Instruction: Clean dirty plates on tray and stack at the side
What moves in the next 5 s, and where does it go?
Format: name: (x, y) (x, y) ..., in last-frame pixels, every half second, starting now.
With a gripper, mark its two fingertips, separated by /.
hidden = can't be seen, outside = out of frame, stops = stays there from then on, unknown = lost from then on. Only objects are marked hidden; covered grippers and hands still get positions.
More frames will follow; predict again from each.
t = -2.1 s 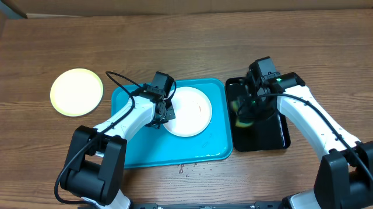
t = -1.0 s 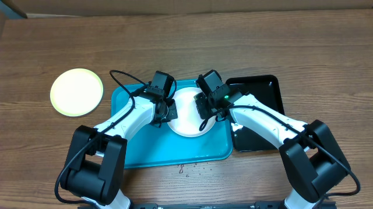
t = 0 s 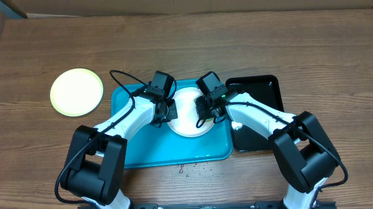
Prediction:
white plate: (192, 112) (192, 112) (192, 112) (189, 112) (175, 111) (179, 109) (196, 106) (198, 106) (196, 105) (191, 102) (185, 98)
green and yellow sponge: (205, 110) (200, 104) (207, 92) (257, 106) (262, 113) stops
robot's left gripper: (167, 116)/(167, 116) (167, 116)/(167, 116) (167, 116)/(167, 116) (164, 121)/(164, 121) (144, 111)/(144, 111) (152, 110)/(152, 110) (176, 106)/(176, 106) (180, 101)/(180, 101) (181, 101)/(181, 101) (183, 99)/(183, 99) (178, 98)/(178, 98)
robot's right gripper: (205, 110)/(205, 110) (188, 116)/(188, 116) (211, 93)/(211, 93) (261, 106)/(263, 106) (252, 104)/(279, 109) stops

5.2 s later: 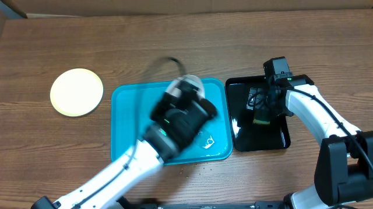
white plate: (183, 97) (123, 95) (64, 92) (72, 91) (80, 89) (77, 92) stops
robot's left gripper: (161, 93)/(161, 93) (75, 100)/(75, 100) (46, 113)/(46, 113) (57, 106)/(57, 106) (59, 112)/(66, 98) (75, 95)/(90, 77) (96, 80)/(119, 69) stops
robot's right gripper: (253, 104)/(280, 109) (253, 104)/(280, 109) (253, 104)/(280, 109) (253, 104)/(280, 109) (253, 104)/(280, 109) (253, 104)/(280, 109) (253, 104)/(280, 109) (253, 101)/(281, 107) (297, 84)/(333, 93) (356, 108)/outside (302, 110)/(330, 110)

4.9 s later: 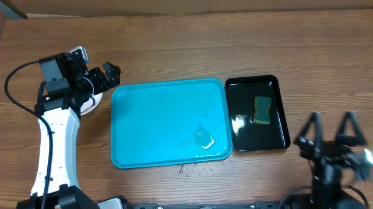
robot's left gripper: (95, 80)/(118, 69) (95, 80)/(118, 69) (95, 80)/(118, 69) (95, 80)/(118, 69) (95, 80)/(118, 69) (88, 73)/(123, 73) (95, 121)/(134, 134) (86, 115)/(129, 129) (92, 114)/(123, 115) (106, 125)/(133, 121) (106, 125)/(134, 121)
robot's right gripper: (316, 112)/(347, 111) (281, 114)/(307, 116) (275, 117)/(304, 117) stops

